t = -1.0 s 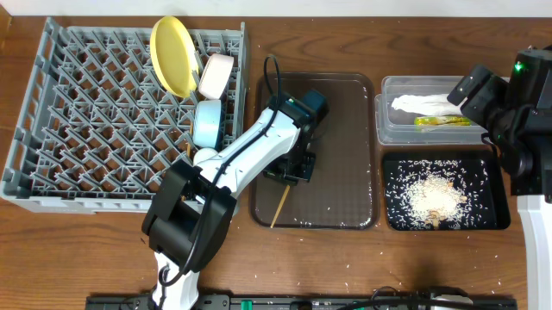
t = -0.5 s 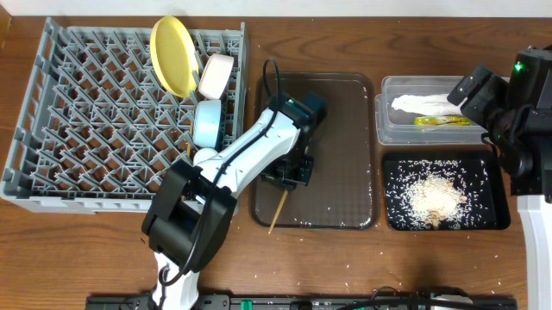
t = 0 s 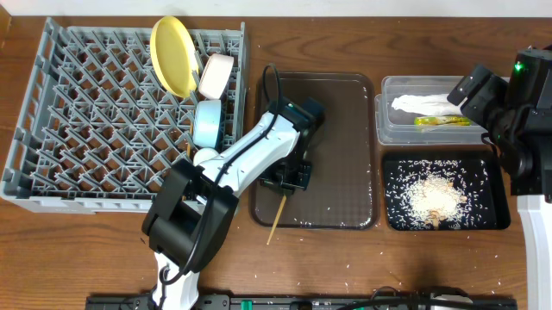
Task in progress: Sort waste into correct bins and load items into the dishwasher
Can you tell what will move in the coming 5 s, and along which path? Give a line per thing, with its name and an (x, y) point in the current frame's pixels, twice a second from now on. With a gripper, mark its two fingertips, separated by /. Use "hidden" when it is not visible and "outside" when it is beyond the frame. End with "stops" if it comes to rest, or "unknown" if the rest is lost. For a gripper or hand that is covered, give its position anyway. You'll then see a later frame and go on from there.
wooden chopstick: (285, 195) (236, 161) (187, 127) (179, 143) (187, 149) (187, 149) hidden hidden hidden (187, 149) (187, 149)
robot's left gripper: (287, 195)/(288, 195) (277, 154)/(279, 154) (184, 100)/(186, 100) (164, 110)/(177, 111) (155, 123)/(179, 126) (169, 131)/(216, 138) (203, 149)/(244, 144) (195, 148)/(236, 142) (168, 128)/(210, 124) (148, 162)/(189, 158) (147, 179)/(189, 176)

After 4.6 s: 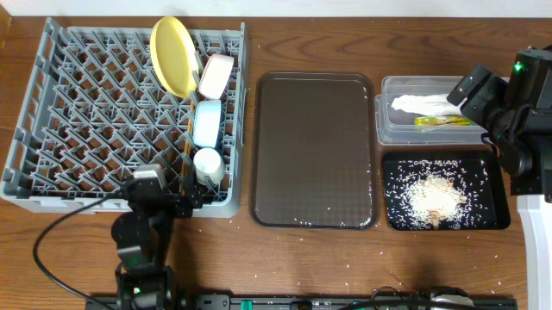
robot's left gripper: (151, 167)/(191, 165) (147, 180)/(189, 177) (138, 179)/(182, 175) stops
robot's right gripper: (466, 79)/(512, 110) (466, 78)/(512, 110) (466, 79)/(512, 110) (466, 79)/(512, 110) (466, 79)/(512, 110) (450, 93)/(500, 115) (438, 153)/(482, 167) (419, 167)/(460, 176) (404, 173)/(445, 177) stops

